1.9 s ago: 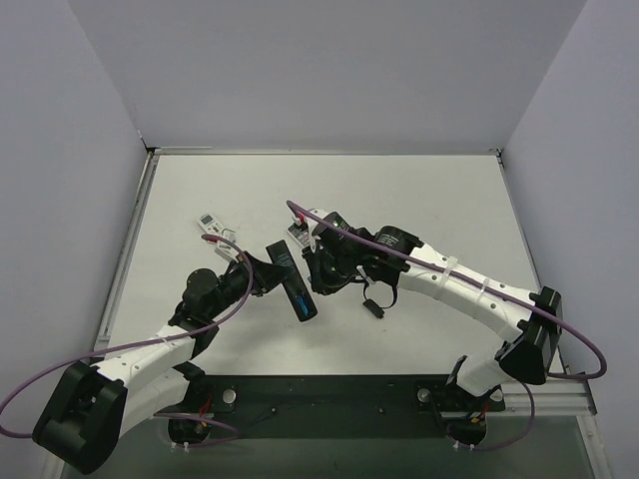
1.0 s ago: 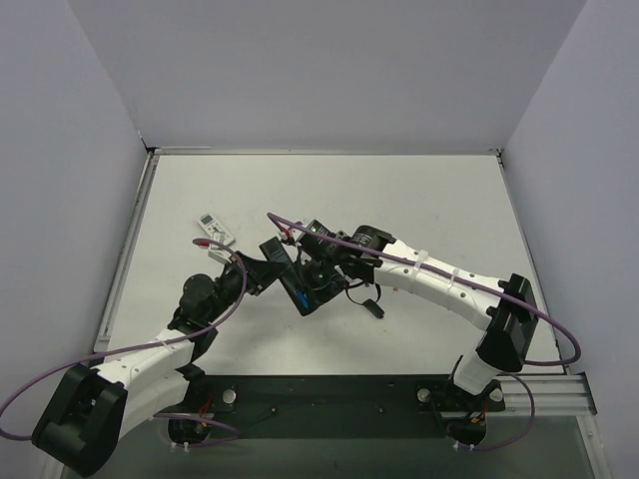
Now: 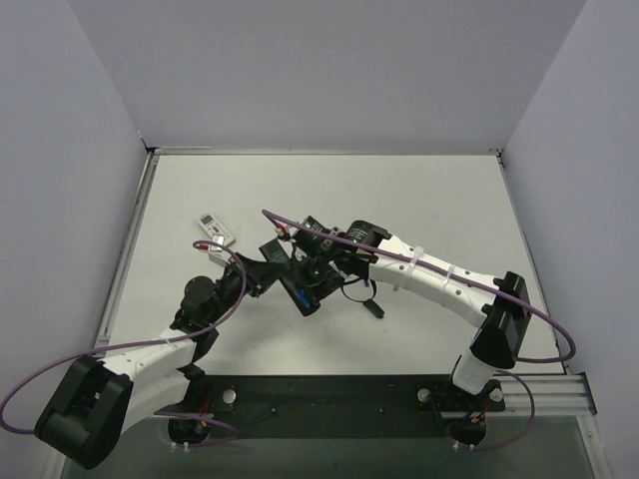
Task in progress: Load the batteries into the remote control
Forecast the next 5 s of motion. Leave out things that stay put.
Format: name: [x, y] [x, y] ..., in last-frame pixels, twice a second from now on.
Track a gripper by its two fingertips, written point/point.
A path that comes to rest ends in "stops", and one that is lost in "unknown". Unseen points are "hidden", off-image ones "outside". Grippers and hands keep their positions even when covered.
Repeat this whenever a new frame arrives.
robot's right gripper: [310, 300]/[312, 299] [310, 301]/[311, 300] [309, 300]/[312, 298] [308, 291]/[311, 289] [299, 288]/[309, 280] [303, 289]/[307, 285] [302, 282]/[310, 276] [326, 310]/[325, 295] [319, 314]/[316, 303] [315, 313]/[313, 308] [313, 312]/[312, 307]

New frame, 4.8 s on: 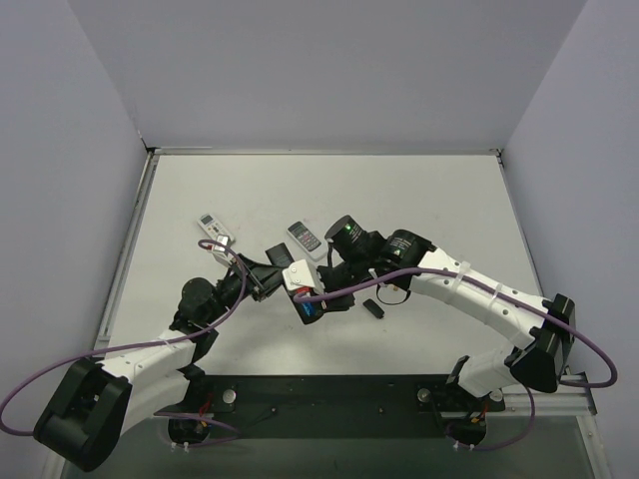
black remote control: [294, 283] [294, 283] [294, 284] [291, 283] [289, 285] [290, 284] [291, 283] [285, 287] [285, 291] [285, 292] [280, 289]
blue battery: [305, 306] [305, 307] [305, 308] [303, 305] [301, 306] [301, 306] [302, 306] [295, 311] [295, 314] [295, 315] [291, 312]
blue battery: [309, 304] [309, 305] [309, 306] [307, 303] [305, 304] [305, 304] [306, 304] [300, 309] [299, 312] [299, 313] [295, 310]
robot's left gripper: [293, 271]/[293, 268] [293, 271]/[293, 269] [292, 272]/[293, 270] [290, 271]/[290, 269] [288, 272]/[288, 269] [286, 275]/[287, 272] [289, 271]/[289, 269] [283, 275]/[285, 274] [283, 280]/[285, 278] [283, 281]/[285, 279] [278, 275]/[280, 274]
robot's right gripper: [313, 312]/[312, 307] [313, 313]/[311, 307] [312, 311]/[310, 307] [310, 309]/[310, 307] [302, 302]/[302, 302] [297, 299]/[297, 299] [309, 282]/[318, 269] [356, 292]/[374, 286] [369, 316]/[385, 312] [363, 321]/[378, 316] [322, 312]/[337, 306]

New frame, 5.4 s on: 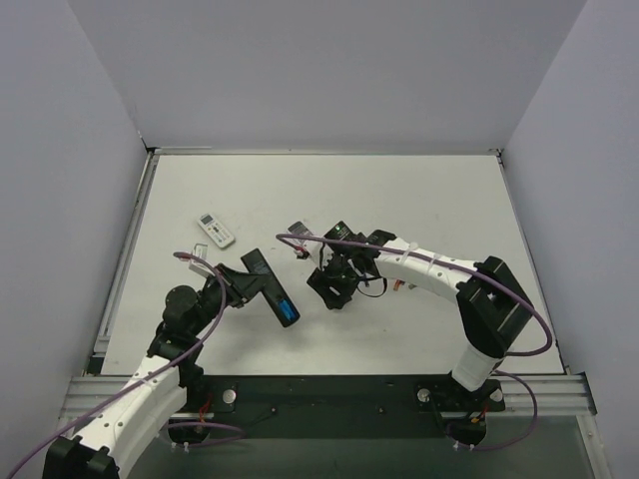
black remote control: [271, 287] [265, 292] [256, 298] [259, 299] [265, 296] [270, 287] [268, 282] [266, 278] stops
blue battery: [284, 310] [279, 314] [271, 318] [274, 319] [280, 317] [284, 307] [283, 300] [282, 295] stops
blue battery: [288, 308] [283, 312] [275, 316] [278, 317] [284, 315] [288, 305] [287, 298] [286, 293] stops
robot's left gripper: [267, 276]/[270, 274] [261, 281]/[264, 279] [251, 288]/[254, 286] [253, 289]/[256, 287] [262, 286]/[264, 284] [266, 276]/[268, 274] [263, 269]/[264, 266] [260, 267]/[261, 264] stops
robot's right gripper: [330, 306]/[338, 291] [337, 310]/[335, 292] [335, 310]/[333, 295] [336, 304]/[335, 295] [336, 294]/[338, 289] [312, 265]/[317, 261] [289, 279]/[295, 276] [285, 279]/[291, 275] stops

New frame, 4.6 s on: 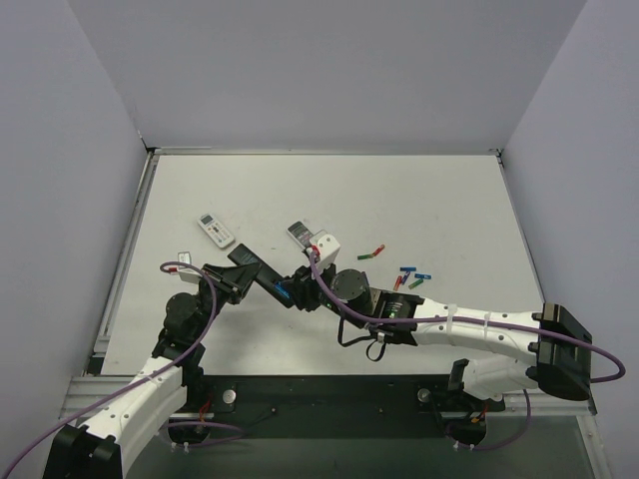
robot's right gripper: [284, 282]/[290, 278] [283, 281]/[289, 277] [282, 283]/[287, 278] [281, 285]/[286, 281] [279, 287]/[285, 282] [278, 287]/[283, 283] [276, 289]/[281, 284] [275, 291]/[282, 284] [276, 300]/[291, 283] [285, 275]/[301, 263] [278, 282]/[287, 277]

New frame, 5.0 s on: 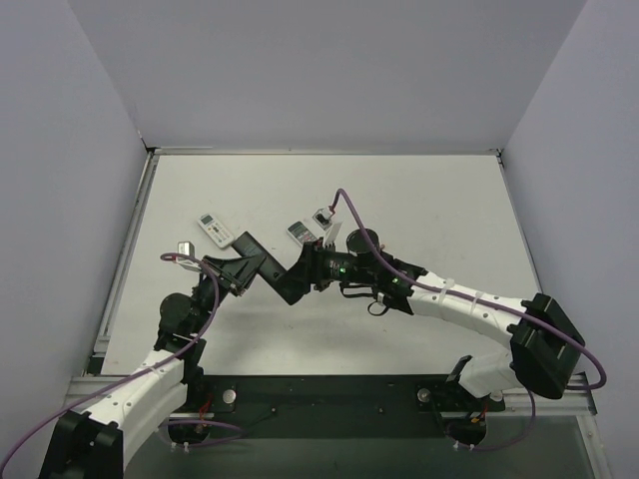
black remote control: [268, 268] [268, 267] [273, 264] [280, 273] [283, 273] [268, 288] [275, 292] stops
robot's left gripper: [263, 256]/[262, 254] [264, 255]/[264, 253] [270, 250]/[269, 249] [280, 258]/[281, 258] [282, 260]/[287, 259] [265, 279]/[271, 280] [267, 279]/[290, 287] [256, 256]/[289, 257] [204, 258]/[236, 248] [181, 263]/[214, 250] [153, 268]/[187, 252]
robot's right gripper: [278, 281]/[286, 277] [275, 283]/[278, 282] [276, 281]/[280, 280] [308, 265]/[326, 251] [373, 260]/[409, 249] [420, 260]/[462, 258] [434, 260]/[477, 260] [440, 258]/[484, 261] [448, 259]/[492, 262] stops

